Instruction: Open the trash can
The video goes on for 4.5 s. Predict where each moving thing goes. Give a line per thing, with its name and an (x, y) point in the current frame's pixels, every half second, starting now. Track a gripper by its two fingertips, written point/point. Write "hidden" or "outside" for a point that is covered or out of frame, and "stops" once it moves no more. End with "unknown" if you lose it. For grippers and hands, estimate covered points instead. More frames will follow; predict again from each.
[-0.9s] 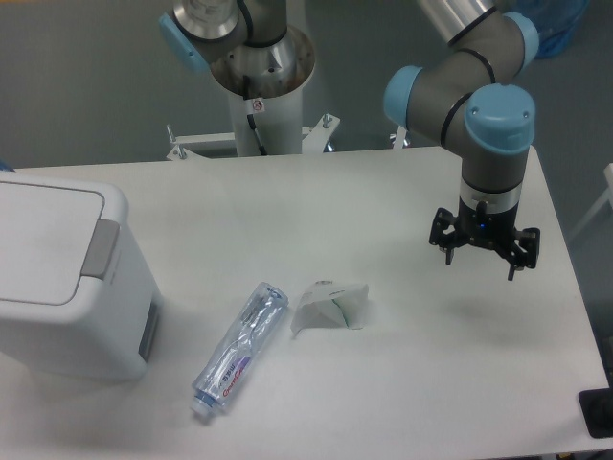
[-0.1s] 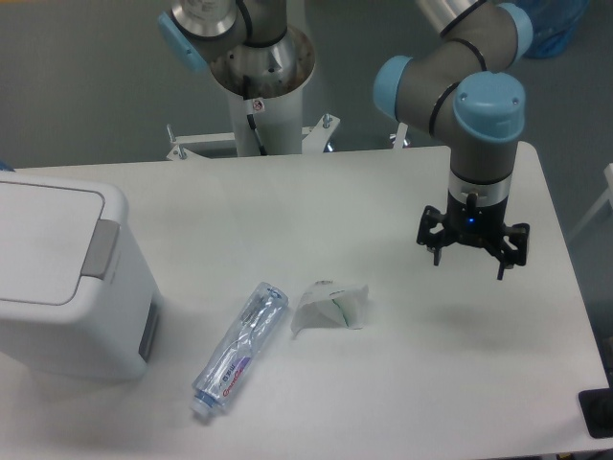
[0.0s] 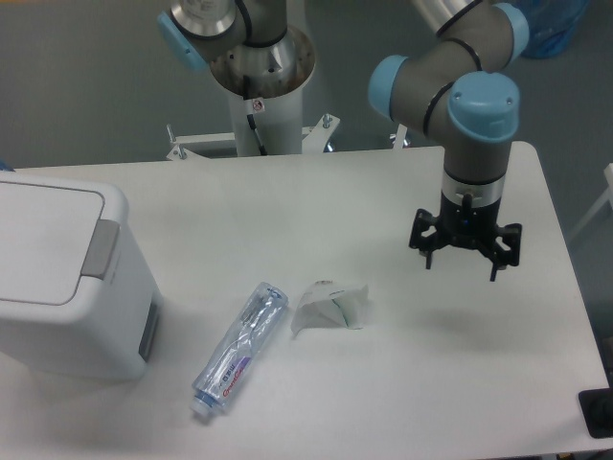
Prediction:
gripper: (495, 274)/(436, 262) (442, 283)/(381, 280) (350, 272)/(282, 267) (215, 260)/(140, 240) (185, 259)/(113, 236) (178, 274)/(108, 250) (175, 278)/(106, 254) (176, 277)/(104, 253) (310, 276)/(237, 260) (450, 282)/(390, 270)

